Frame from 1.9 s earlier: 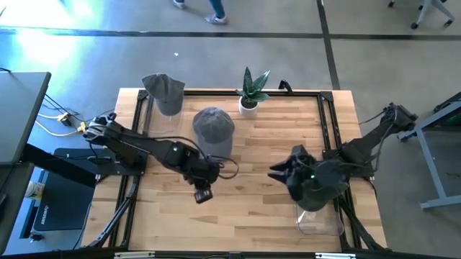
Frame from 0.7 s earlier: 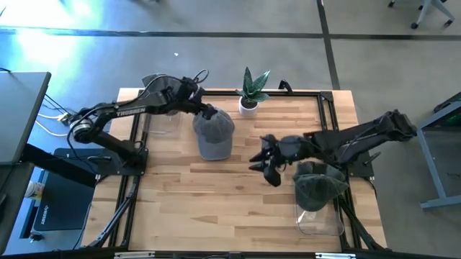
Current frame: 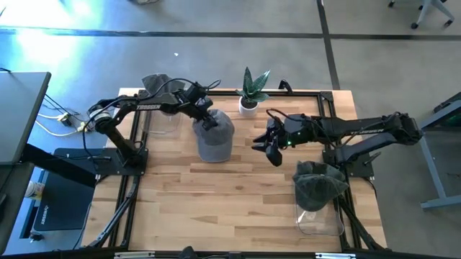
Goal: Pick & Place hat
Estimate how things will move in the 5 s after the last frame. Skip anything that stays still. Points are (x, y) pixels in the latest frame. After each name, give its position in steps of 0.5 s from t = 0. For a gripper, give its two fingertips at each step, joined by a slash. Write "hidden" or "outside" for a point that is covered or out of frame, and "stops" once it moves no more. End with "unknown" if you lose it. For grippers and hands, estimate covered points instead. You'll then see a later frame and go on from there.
gray baseball cap: (214, 135) (215, 144) (219, 140) (220, 141) (224, 151) (231, 143) (234, 151) (239, 156) (243, 161) (249, 164) (253, 164)
robot's left gripper: (211, 117)/(217, 124) (216, 126)/(217, 126) (219, 117)/(219, 119) (217, 112)/(219, 122) (221, 134)/(222, 138) (225, 135)/(225, 135) (232, 136)/(231, 136) (234, 134)/(234, 134) (230, 138)/(230, 138) (235, 153)/(224, 157) (235, 162)/(228, 166)
robot's right gripper: (252, 149)/(253, 143) (249, 140)/(251, 135) (249, 136)/(251, 131) (249, 136)/(251, 131) (249, 138)/(251, 133) (251, 140)/(252, 134) (259, 132)/(259, 117) (249, 152)/(246, 138) (256, 158)/(255, 158) (260, 157)/(260, 157) (271, 144)/(271, 144)

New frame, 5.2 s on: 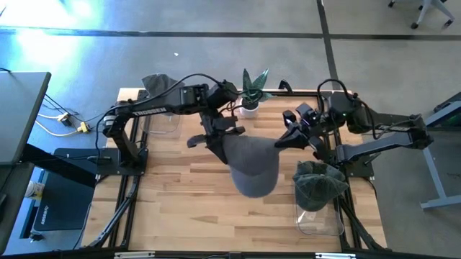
gray baseball cap: (253, 164) (243, 167) (225, 168) (230, 166) (235, 163) (241, 161) (254, 160) (267, 158) (264, 160) (261, 156) (260, 147)
robot's left gripper: (229, 164)/(227, 165) (224, 162)/(224, 162) (229, 160)/(229, 160) (232, 158)/(232, 158) (230, 158)/(230, 158) (232, 155)/(232, 155) (256, 149)/(250, 155) (257, 154)/(252, 158) (253, 157)/(252, 157) (261, 147)/(255, 151) (269, 135)/(266, 141)
robot's right gripper: (275, 145)/(275, 145) (271, 151)/(270, 151) (266, 129)/(262, 121) (254, 153)/(242, 142) (267, 165)/(253, 160) (263, 166)/(260, 165) (269, 156)/(269, 156) (281, 152)/(281, 151) (284, 158)/(284, 158) (273, 152)/(273, 152) (268, 144)/(268, 144)

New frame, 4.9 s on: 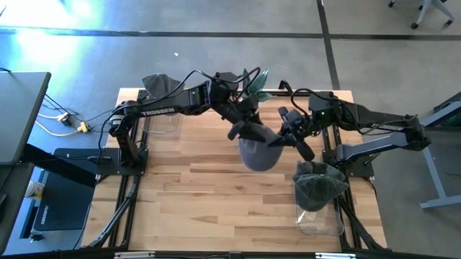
gray baseball cap: (260, 147) (259, 146) (258, 147) (224, 127) (189, 107) (165, 99) (166, 106) stops
robot's left gripper: (269, 135)/(266, 142) (269, 137)/(267, 141) (264, 140)/(264, 140) (236, 120)/(236, 120) (197, 102)/(197, 102) (177, 86)/(177, 86) (178, 99)/(178, 99) (178, 96)/(178, 97) (167, 88)/(169, 93) (160, 82)/(165, 85) (160, 82)/(166, 83)
robot's right gripper: (268, 145)/(268, 145) (267, 143)/(267, 143) (267, 142)/(266, 138) (274, 130)/(273, 122) (273, 126)/(273, 119) (272, 118)/(273, 111) (272, 113)/(273, 107) (272, 110)/(273, 105) (263, 116)/(264, 111) (258, 119)/(259, 114) (258, 122)/(258, 117)

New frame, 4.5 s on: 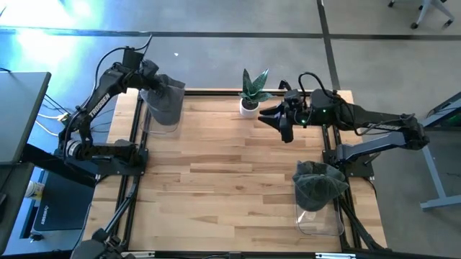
robot's left gripper: (160, 82)/(165, 85) (160, 82)/(166, 83) (159, 99)/(166, 101) (157, 94)/(164, 96) (159, 92)/(166, 94) (177, 94)/(182, 97) (185, 101)/(190, 104) (185, 101)/(190, 104) (189, 99)/(194, 101) (190, 100)/(195, 103) (189, 107)/(190, 108)
robot's right gripper: (258, 119)/(259, 114) (258, 122)/(258, 117) (258, 123)/(258, 116) (258, 123)/(258, 117) (261, 123)/(262, 117) (293, 127)/(293, 125) (298, 147)/(298, 147) (298, 148)/(298, 148) (292, 148)/(292, 148) stops

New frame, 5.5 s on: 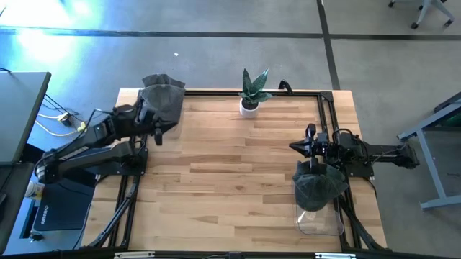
robot's left gripper: (178, 122)/(178, 122) (186, 138)/(186, 138) (181, 150)/(181, 150) (183, 154)/(183, 154) (186, 155)/(186, 155) (185, 156)/(185, 156) (183, 150)/(183, 150) stops

